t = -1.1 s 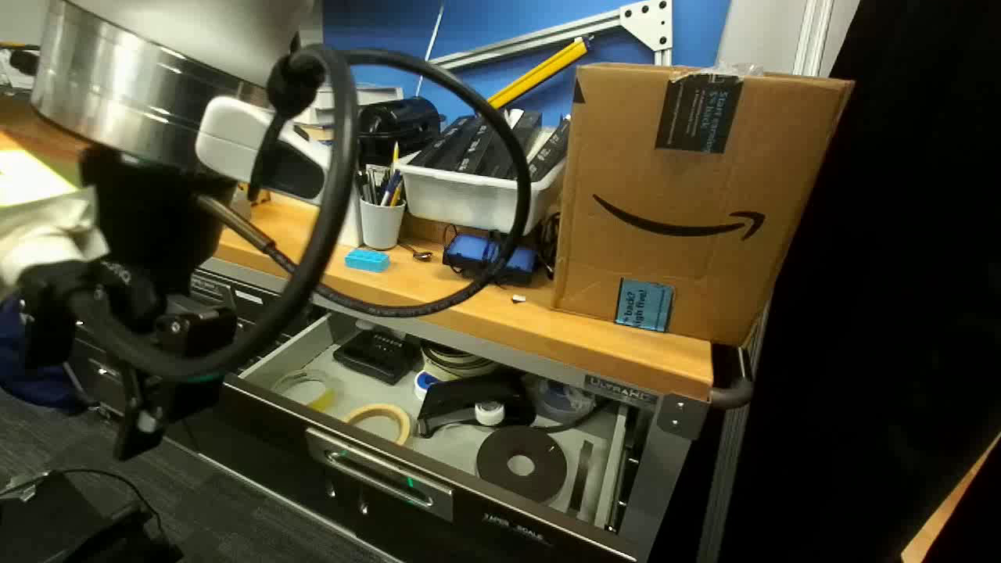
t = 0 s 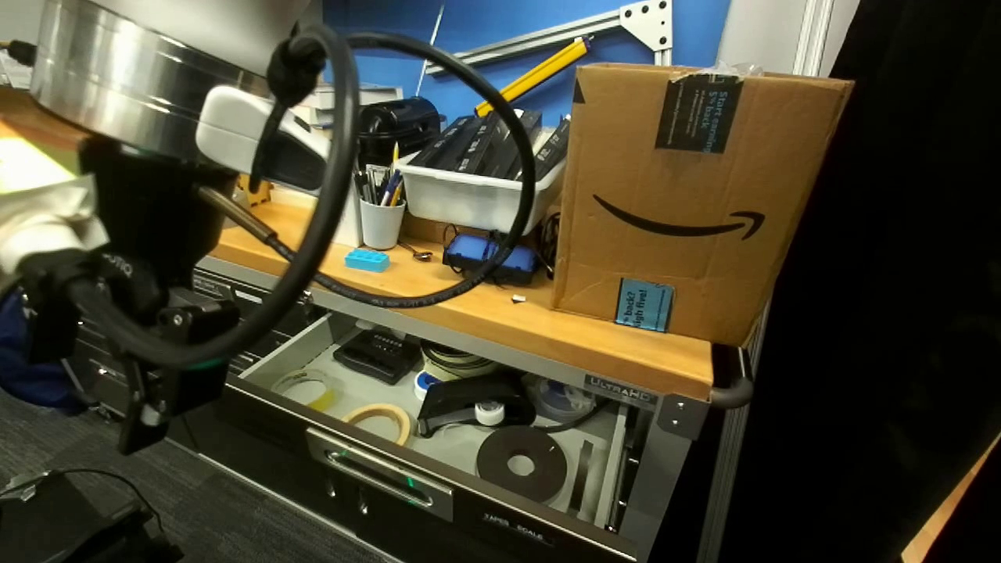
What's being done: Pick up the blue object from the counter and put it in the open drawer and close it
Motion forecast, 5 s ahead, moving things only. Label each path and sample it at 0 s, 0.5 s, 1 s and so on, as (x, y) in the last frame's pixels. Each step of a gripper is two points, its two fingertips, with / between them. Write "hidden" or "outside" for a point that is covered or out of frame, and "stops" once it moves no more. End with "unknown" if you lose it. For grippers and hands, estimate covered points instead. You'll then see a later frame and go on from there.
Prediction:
blue toy brick: (368, 260) (368, 260) (368, 260) (368, 260) (368, 260) (368, 260) (361, 280) (349, 319) (336, 357) (333, 399) (333, 408)
gripper: (138, 446)/(51, 367) (173, 376)/(87, 320) (291, 291)/(232, 273) (334, 273)/(285, 263) (375, 259)/(329, 254) (394, 266)/(349, 261) (394, 270)/(361, 266) (394, 290)/(359, 284) (361, 373)/(326, 355) (346, 399)/(305, 369) (299, 440)/(246, 402)

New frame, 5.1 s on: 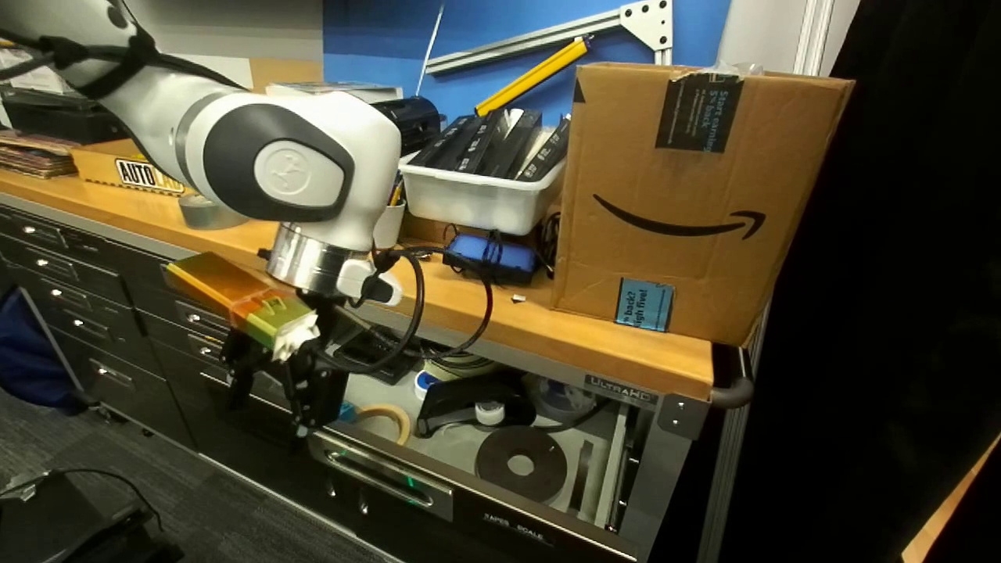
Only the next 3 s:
blue toy brick: (333, 408) (333, 408) (355, 386) (380, 358) hidden hidden hidden
black drawer with metal handle: (429, 435) (429, 435) (442, 416) (455, 392) (463, 374) stops
gripper: (292, 451)/(237, 411) (289, 506)/(241, 466) (339, 458)/(296, 432) (382, 372)/(341, 361) (399, 335)/(363, 327) (345, 394)/(308, 378) (302, 401)/(262, 379)

